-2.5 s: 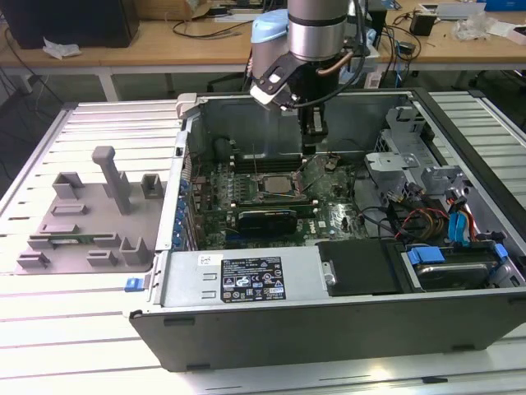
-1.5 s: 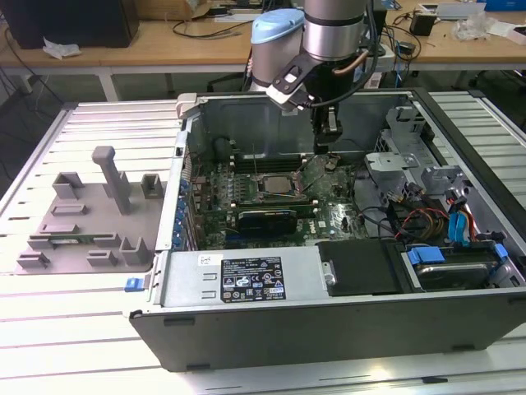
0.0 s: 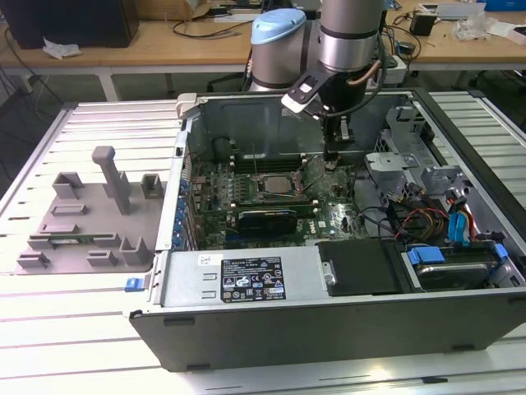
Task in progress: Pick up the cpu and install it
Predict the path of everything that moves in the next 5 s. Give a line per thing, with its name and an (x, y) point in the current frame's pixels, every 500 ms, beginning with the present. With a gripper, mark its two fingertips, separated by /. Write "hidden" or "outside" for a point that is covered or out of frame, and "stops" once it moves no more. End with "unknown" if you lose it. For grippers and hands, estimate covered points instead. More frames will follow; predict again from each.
metal CPU socket lever: (307, 164) (307, 164) (307, 164) (307, 164) (302, 163) (298, 162) (295, 162) (292, 162) (289, 163) stops
gripper: (329, 162)/(329, 161) (332, 164)/(332, 164) (331, 168)/(331, 168) (331, 168)/(331, 168) (327, 168)/(326, 168) (315, 169)/(315, 169) (303, 170)/(303, 169) (295, 170)/(295, 170) (294, 172)/(294, 172) (293, 174)/(293, 174) (291, 176)/(291, 175)

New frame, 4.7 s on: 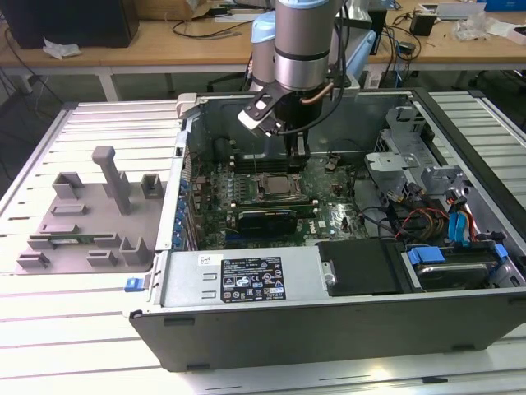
gripper: (293, 175)/(293, 174) (288, 176)/(288, 176) (285, 177)/(285, 177) stops

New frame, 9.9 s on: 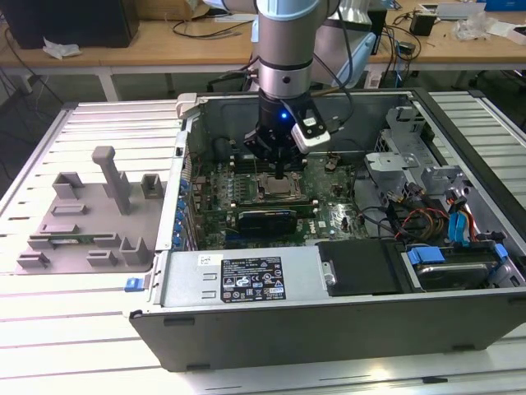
gripper: (280, 179)/(279, 179) (278, 180)/(278, 180) (276, 181)/(276, 181) (276, 181)/(275, 181) (275, 182)/(274, 182) (273, 183)/(273, 183) (270, 185)/(270, 185) (266, 187)/(266, 187) (264, 189)/(264, 189) stops

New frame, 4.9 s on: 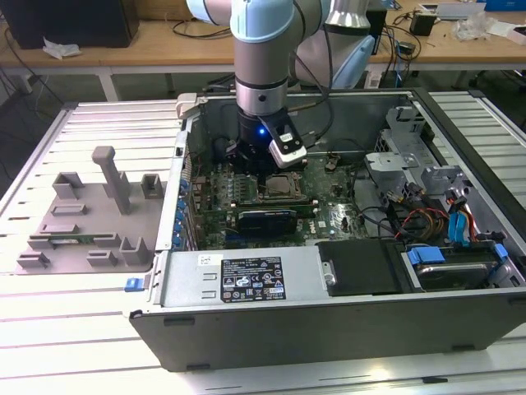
gripper: (262, 189)/(262, 189) (262, 188)/(262, 188) (262, 185)/(262, 185) (262, 183)/(262, 183) (272, 183)/(271, 183) (285, 182)/(285, 182) (286, 179)/(285, 179) (286, 174)/(286, 174) (281, 174)/(281, 174) stops

